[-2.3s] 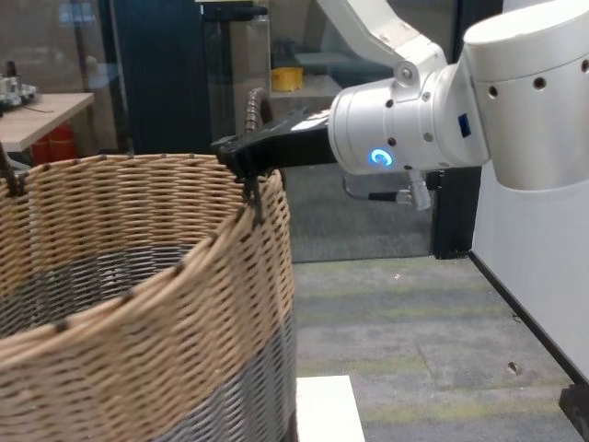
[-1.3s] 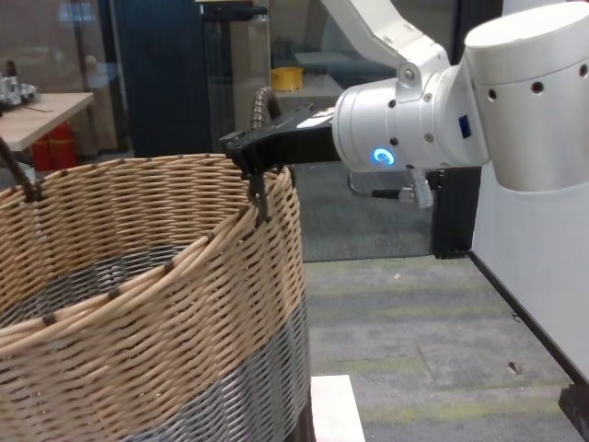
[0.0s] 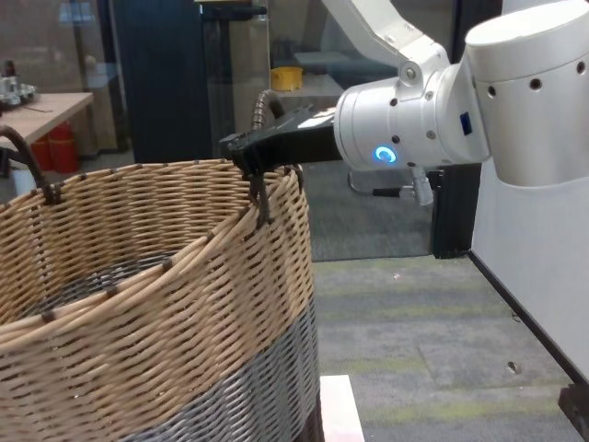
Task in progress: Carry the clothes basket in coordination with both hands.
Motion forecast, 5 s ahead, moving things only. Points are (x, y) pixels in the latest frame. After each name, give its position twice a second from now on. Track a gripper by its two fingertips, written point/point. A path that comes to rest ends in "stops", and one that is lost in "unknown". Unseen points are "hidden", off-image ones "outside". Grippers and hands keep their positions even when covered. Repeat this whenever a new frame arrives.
wicker clothes basket: (152, 308) (147, 312) (148, 317) (155, 322) (156, 321) (159, 323) (166, 326) (172, 327) stops
robot's left gripper: outside/(2, 155) outside/(7, 154) outside/(19, 156) outside/(32, 158) outside/(36, 159) stops
robot's right gripper: (219, 148)/(222, 147) (216, 149)/(223, 145) (205, 154)/(228, 142) (192, 160)/(237, 137) (186, 164)/(244, 133) (185, 168)/(245, 136) (203, 201)/(258, 170) (246, 233)/(295, 201) (277, 210)/(325, 182) (294, 205)/(340, 179) (309, 186)/(355, 162)

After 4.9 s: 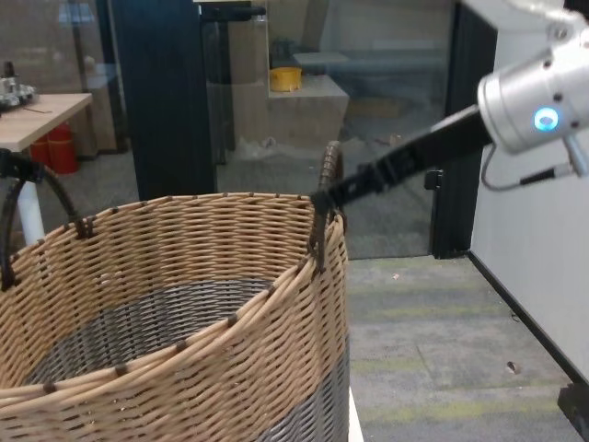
robot's left gripper: outside/(36, 159) outside/(36, 159) outside/(36, 159) outside/(39, 157) outside/(47, 138) outside/(43, 95) outside/(41, 30) outside outside outside outside
robot's right gripper: (306, 196)/(352, 171) (316, 127)/(366, 109) (298, 30)/(358, 24) outside outside stops

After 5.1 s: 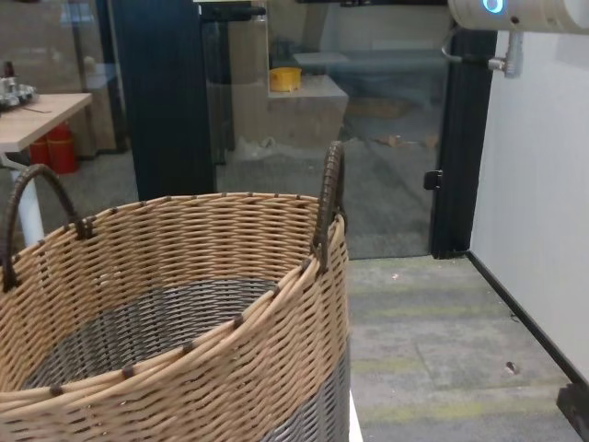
wicker clothes basket: (173, 327) (131, 328) (74, 330) hidden hidden hidden hidden hidden hidden hidden hidden

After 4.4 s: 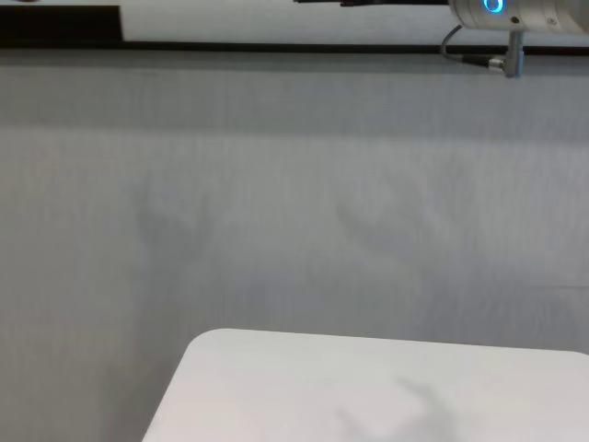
robot's right gripper: outside outside outside outside outside outside (327, 12)/(394, 7) (352, 31)/(420, 23) (365, 37)/(434, 29) (370, 42)/(439, 34) (374, 57)/(443, 49)

